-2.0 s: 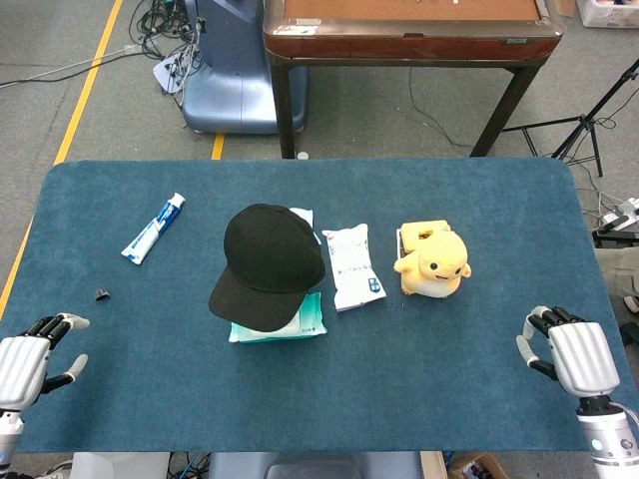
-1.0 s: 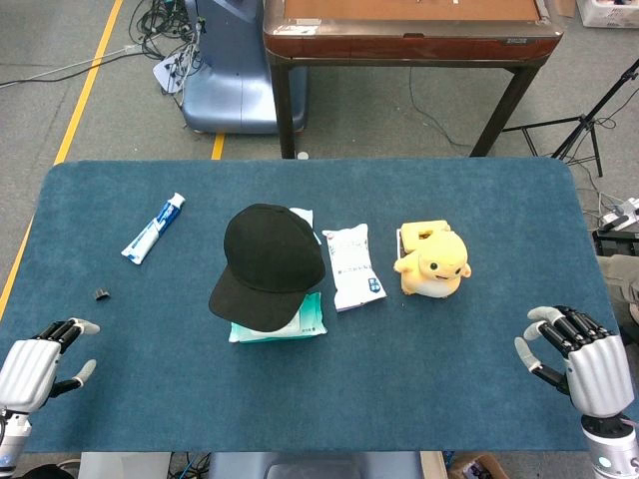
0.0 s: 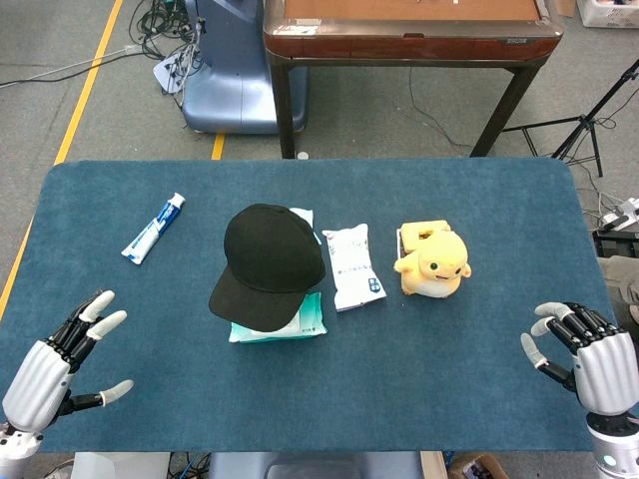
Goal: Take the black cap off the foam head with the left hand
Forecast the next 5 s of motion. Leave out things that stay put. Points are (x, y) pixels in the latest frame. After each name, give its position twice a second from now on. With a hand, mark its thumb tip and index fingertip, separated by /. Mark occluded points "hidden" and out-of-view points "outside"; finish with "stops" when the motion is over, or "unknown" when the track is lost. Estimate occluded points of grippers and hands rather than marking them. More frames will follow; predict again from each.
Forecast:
left robot hand: (132, 382)/(126, 313) (164, 381)/(172, 322) (190, 374)/(203, 324) (212, 373)/(229, 331) (227, 362)/(244, 323) (237, 346)/(250, 310) (245, 347)/(261, 307) (258, 347)/(273, 309) (264, 339)/(277, 304) (267, 335)/(277, 301) (269, 331)/(277, 302)

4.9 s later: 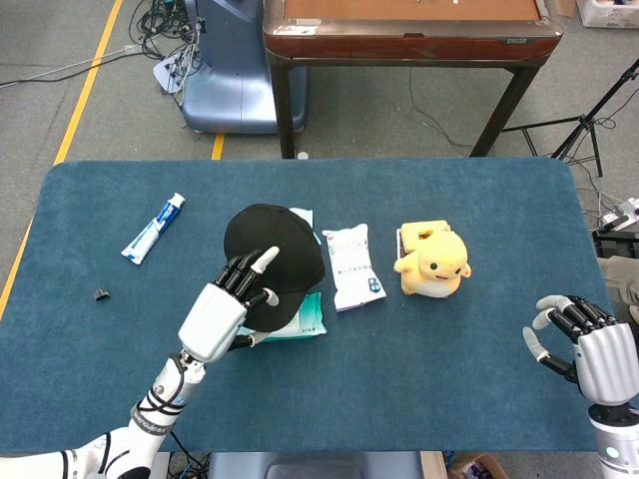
black baseball cap: (268, 267) (267, 267) (266, 266) (264, 265) (264, 263) (263, 259) (263, 254) (261, 250) (257, 242) (252, 231) (244, 217)
left robot hand: (269, 332)/(276, 301) (269, 328)/(278, 303) (265, 324)/(270, 306) (261, 322)/(264, 307) (259, 318)/(261, 305) (256, 312)/(259, 301) (258, 304)/(261, 292) (261, 292)/(264, 280) (264, 277)/(268, 263) (263, 259)/(267, 245) (257, 244)/(262, 230)

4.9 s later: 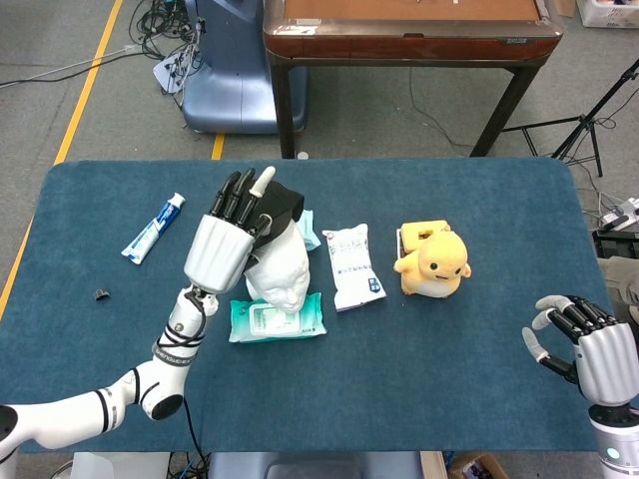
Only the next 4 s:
black baseball cap: (248, 220) (231, 205) (207, 196) (170, 196) (138, 216) (120, 248) (139, 287) (160, 312) (170, 316)
left robot hand: (261, 246)/(266, 233) (243, 232)/(247, 218) (215, 222)/(217, 209) (176, 223)/(178, 210) (143, 245)/(145, 232) (129, 276)/(131, 263) (160, 309)/(167, 279) (161, 345)/(175, 294) (147, 373)/(163, 314)

